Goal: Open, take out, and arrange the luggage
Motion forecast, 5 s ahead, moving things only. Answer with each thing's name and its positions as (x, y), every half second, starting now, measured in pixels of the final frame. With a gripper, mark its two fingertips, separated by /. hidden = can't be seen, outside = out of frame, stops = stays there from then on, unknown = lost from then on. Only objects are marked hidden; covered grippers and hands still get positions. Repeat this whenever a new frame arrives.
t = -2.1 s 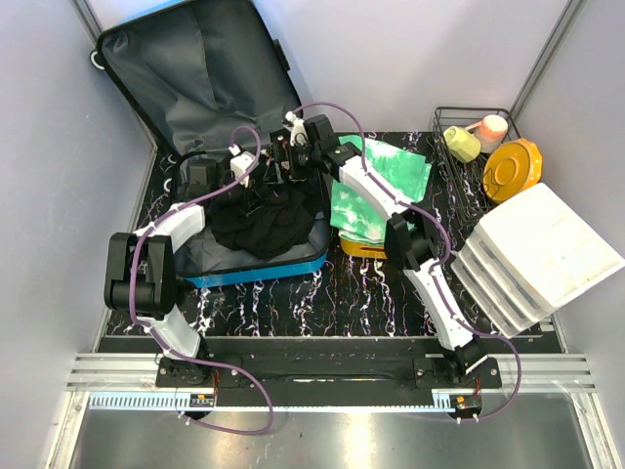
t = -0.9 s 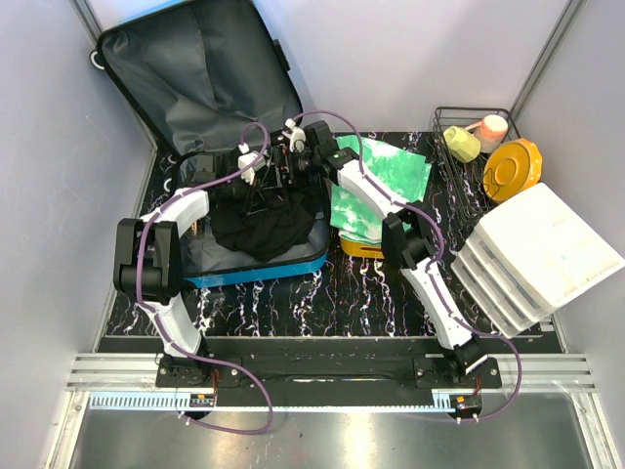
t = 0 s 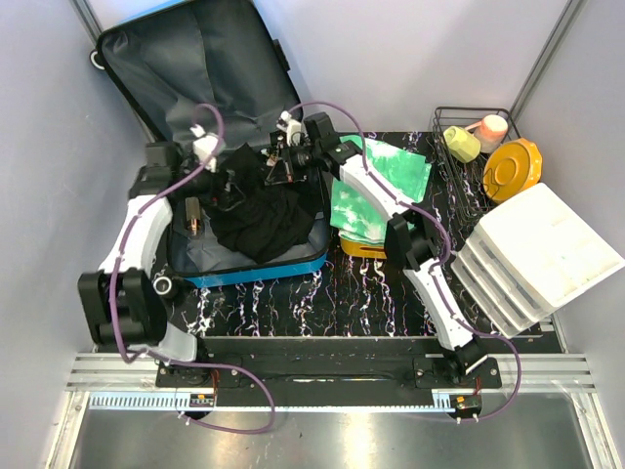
plain black garment: (264, 206) (297, 164) (356, 154) (371, 170) (376, 159) (374, 177) stops
black floral-print shirt: (274, 197) (274, 197) (274, 197) (274, 197) (274, 197) (274, 197) (274, 198) (272, 199) (271, 199) (267, 201) (263, 207)
robot's left gripper: (225, 184)/(246, 197) (208, 179)/(233, 193) (213, 182)/(237, 192) (220, 184)/(243, 195) (224, 185)/(247, 196) (254, 204)/(271, 219) (272, 204)/(280, 220) (283, 167)/(289, 181) (290, 186)/(290, 188) (259, 177)/(259, 177) (229, 220)/(229, 220)
robot's right gripper: (267, 183)/(267, 183) (283, 129)/(283, 129) (378, 132)/(378, 132) (396, 171)/(396, 171) (399, 138)/(399, 138) (401, 170)/(415, 189) (406, 136)/(432, 149) (401, 129)/(427, 139) (402, 126)/(427, 135) (400, 126)/(425, 135) (396, 128)/(420, 137)

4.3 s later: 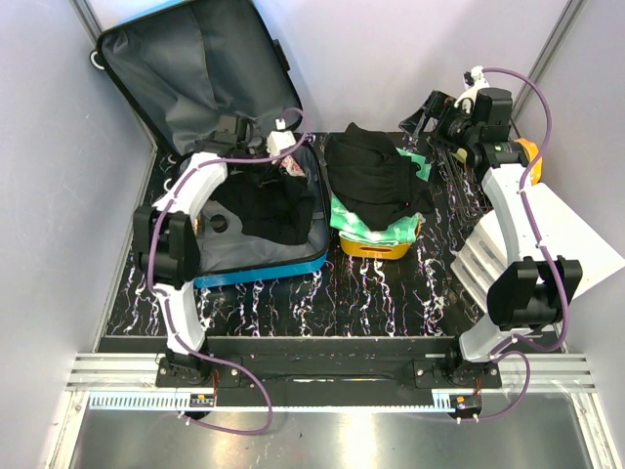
black floral-print shirt: (269, 199) (264, 205) (260, 210) (258, 213) (258, 213) (259, 211) (259, 209) (258, 200) (258, 209) (257, 214) (266, 204)
robot's left gripper: (282, 177)/(282, 177) (239, 216)/(239, 216) (217, 215)/(222, 230) (211, 159)/(234, 174) (211, 187)/(236, 185) (225, 190)/(250, 188) (244, 186)/(245, 186) (245, 155)/(247, 156) (256, 172)/(257, 174) (263, 180)/(263, 182) (269, 160)/(270, 162)
robot's right gripper: (401, 125)/(426, 135) (399, 127)/(423, 136) (392, 130)/(414, 138) (377, 135)/(399, 139) (373, 132)/(395, 136) (369, 130)/(392, 134) (366, 128)/(389, 130) (342, 144)/(362, 136) (290, 174)/(300, 148) (269, 203)/(268, 174) (275, 174)/(275, 171)

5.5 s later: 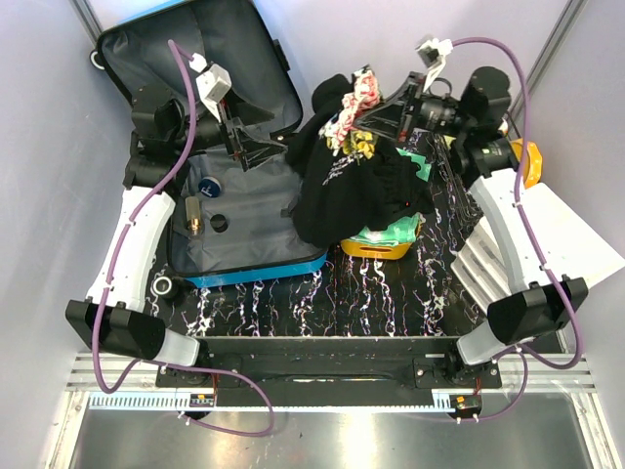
plain black garment: (376, 177) (376, 177) (376, 177) (376, 177) (376, 177) (376, 177) (378, 165) (382, 137) (385, 126) stops
black floral-print shirt: (342, 166) (368, 170) (374, 178) (376, 186) (377, 193) (378, 187) (381, 170) (385, 141) (388, 132) stops
green tie-dye cloth: (379, 191) (379, 191) (379, 191) (379, 191) (379, 191) (379, 191) (381, 179) (386, 152) (389, 141) stops
yellow plastic basket: (378, 214) (378, 214) (378, 214) (378, 214) (378, 214) (378, 214) (380, 202) (385, 174) (389, 162) stops
robot's left gripper: (274, 114)/(287, 144) (260, 127)/(278, 150) (225, 159)/(249, 169) (218, 169)/(242, 173) (218, 169)/(242, 174) (220, 169)/(243, 174) (220, 171)/(244, 177) (219, 171)/(243, 176) (218, 171)/(242, 177) (240, 181)/(260, 199) (243, 201)/(263, 217)
robot's right gripper: (354, 119)/(355, 117) (389, 110)/(390, 111) (393, 119)/(408, 126) (392, 94)/(416, 89) (365, 197)/(384, 183) (370, 228)/(386, 202) (370, 272)/(377, 257) (380, 202)/(390, 191) (377, 196)/(394, 175) (439, 211)/(468, 189) (468, 245)/(492, 231)

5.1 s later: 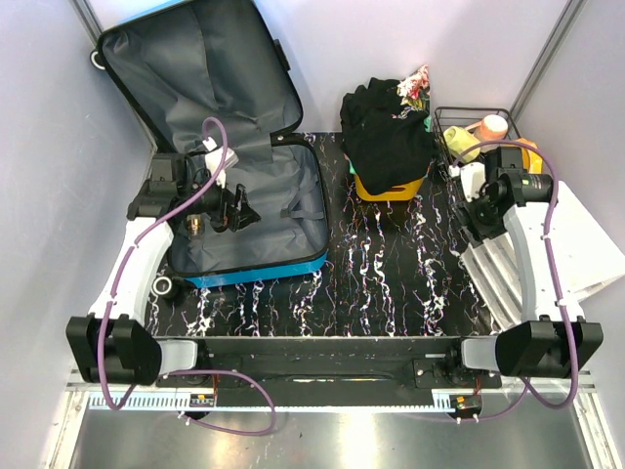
amber perfume bottle: (193, 216) (193, 216) (193, 216) (193, 216) (196, 215) (199, 211) (238, 211) (270, 247) (270, 248) (283, 237) (372, 178)
robot's left gripper: (240, 201)/(261, 216) (231, 205)/(254, 217) (190, 195)/(217, 201) (180, 214)/(205, 209) (188, 220)/(204, 214) (193, 215)/(205, 210) (246, 213)/(254, 206) (281, 244)/(288, 236) (283, 247)/(290, 239) (275, 249)/(293, 231) (249, 203)/(271, 190)
robot's right gripper: (475, 244)/(498, 232) (480, 217)/(504, 206) (434, 183)/(462, 167) (415, 189)/(440, 171) (413, 188)/(438, 169) (397, 189)/(416, 166) (332, 217)/(334, 179) (283, 262)/(270, 242) (274, 254)/(263, 243) (275, 251)/(267, 241) (316, 204)/(320, 187)

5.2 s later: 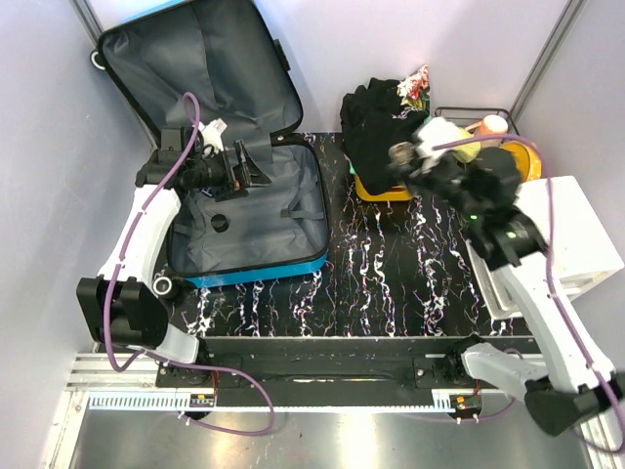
amber perfume bottle: (402, 158) (496, 162) hidden hidden (594, 222) hidden hidden (594, 222) stops
round navy blue jar: (210, 188) (210, 188) (210, 188) (210, 188) (210, 188) (210, 188) (210, 188) (210, 188) (210, 188) (210, 188) (238, 172)
robot's left gripper: (248, 192)/(270, 181) (259, 178)/(282, 172) (264, 173)/(285, 166) (253, 170)/(275, 162) (240, 174)/(261, 165) (199, 169)/(225, 166) (190, 185)/(217, 189) (201, 177)/(224, 192) (206, 167)/(209, 192) (210, 183)/(209, 189) (212, 163)/(216, 170)
robot's right gripper: (391, 164)/(403, 152) (561, 178)/(582, 183) (608, 184)/outside (609, 193)/(623, 204) (592, 197)/(618, 216) (580, 135)/outside (461, 153)/(500, 147) (452, 157)/(490, 147) (449, 160)/(487, 150) (449, 160)/(486, 149) (434, 156)/(469, 142)

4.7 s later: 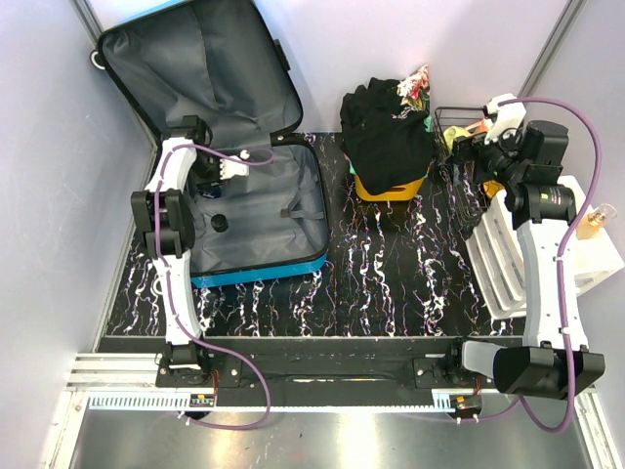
round navy blue jar: (210, 188) (257, 162) (288, 171) (295, 181) (303, 192) (325, 185) (456, 183) hidden hidden (547, 203) (545, 204)
robot's left gripper: (209, 184)/(209, 190) (240, 139)/(246, 142) (292, 180)/(296, 179) (296, 189)/(300, 188) (298, 189)/(301, 189) (288, 187)/(302, 185) (267, 170)/(283, 166) (268, 176)/(284, 171) (268, 176)/(284, 171) (270, 167)/(286, 161) (259, 169)/(276, 165)
robot's right gripper: (445, 161)/(481, 150) (399, 164)/(429, 139) (311, 218)/(317, 176) (301, 212)/(306, 170) (301, 205)/(306, 173) (311, 200)/(318, 172) (461, 169)/(488, 156) (510, 198)/(537, 189) (524, 204)/(551, 195) (536, 207)/(563, 197) (533, 199)/(571, 185)

